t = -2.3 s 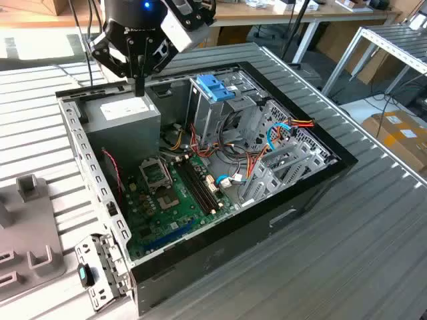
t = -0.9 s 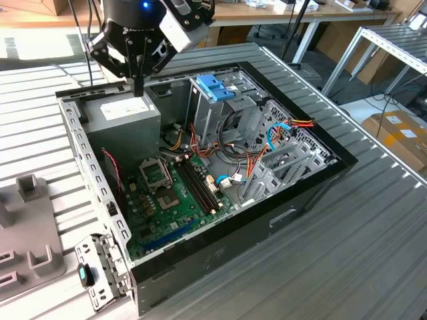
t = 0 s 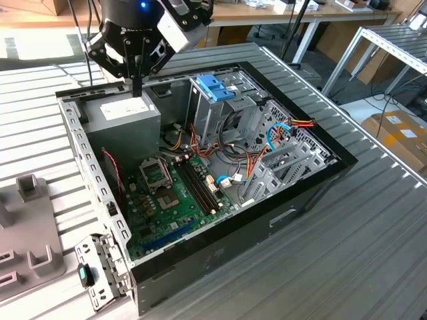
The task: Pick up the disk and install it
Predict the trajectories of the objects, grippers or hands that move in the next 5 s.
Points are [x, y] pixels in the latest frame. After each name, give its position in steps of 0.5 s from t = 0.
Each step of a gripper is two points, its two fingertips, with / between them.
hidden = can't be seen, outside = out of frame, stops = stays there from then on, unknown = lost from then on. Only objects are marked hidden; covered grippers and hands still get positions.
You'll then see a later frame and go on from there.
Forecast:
gripper: [138, 96]/[137, 96] [137, 97]/[136, 97] [136, 97]/[136, 97] [135, 97]/[135, 97] [134, 97]/[134, 97] [133, 97]/[133, 97] [132, 98]/[132, 98] [132, 98]/[131, 98] stops

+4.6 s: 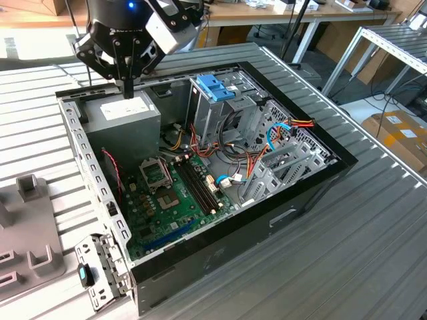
gripper: [130, 98]/[129, 98] [129, 98]/[128, 98] [128, 98]/[128, 98] [127, 99]/[127, 99] [127, 99]/[126, 99] [126, 99]/[126, 99] [125, 99]/[125, 99] [124, 99]/[124, 99] [122, 100]/[122, 100] stops

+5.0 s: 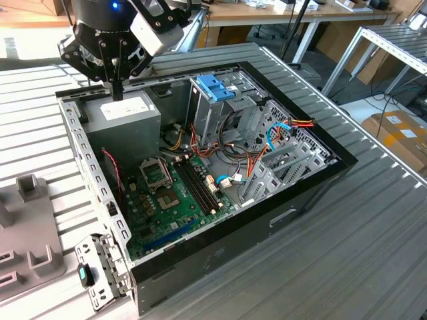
gripper: [119, 100]/[119, 100] [118, 101]/[117, 101] [116, 101]/[116, 101] [114, 101]/[114, 101] [113, 102]/[113, 102] [112, 102]/[112, 102] [111, 102]/[110, 102] [109, 102]/[109, 102] stops

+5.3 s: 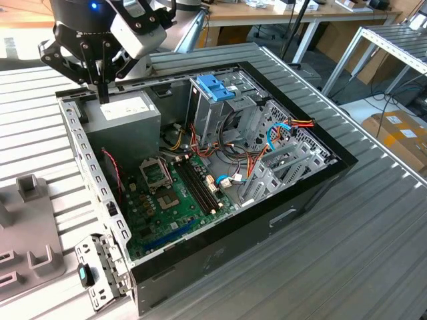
gripper: [105, 103]/[105, 103] [104, 103]/[104, 103] [103, 104]/[103, 104] [103, 104]/[102, 104] [101, 104]/[101, 104] [100, 104]/[100, 104] [99, 104]/[99, 105] [98, 105]/[98, 105] [97, 105]/[97, 105] stops

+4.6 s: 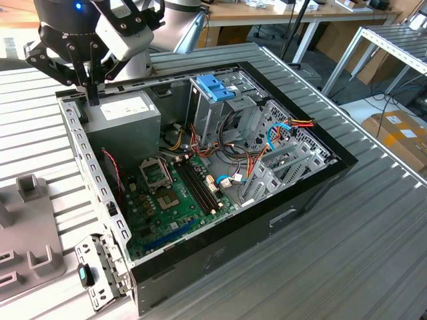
gripper: [95, 105]/[95, 105] [94, 106]/[94, 106] [93, 106]/[92, 106] [92, 106]/[91, 106] [90, 106]/[90, 106] [89, 107]/[88, 107] [88, 107]/[87, 107] [86, 107]/[86, 107] [85, 107]/[84, 108] [83, 108]/[82, 108] [81, 108]/[80, 108]

